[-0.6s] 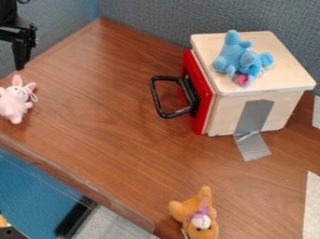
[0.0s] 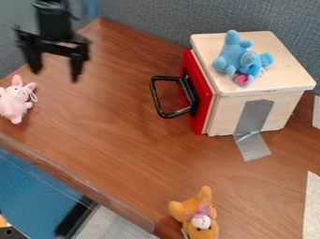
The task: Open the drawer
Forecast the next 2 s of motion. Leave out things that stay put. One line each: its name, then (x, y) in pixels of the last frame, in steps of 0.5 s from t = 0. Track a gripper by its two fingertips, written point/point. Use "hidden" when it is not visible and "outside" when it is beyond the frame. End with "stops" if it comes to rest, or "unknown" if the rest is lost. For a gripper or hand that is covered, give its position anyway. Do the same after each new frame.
red-fronted wooden drawer: (231, 91) (231, 91) (231, 91) (205, 91) (179, 92)
black robot gripper: (37, 74)/(75, 82) (117, 89)/(151, 95) (139, 99)/(166, 104) (113, 97)/(138, 101) (87, 95)/(109, 98)

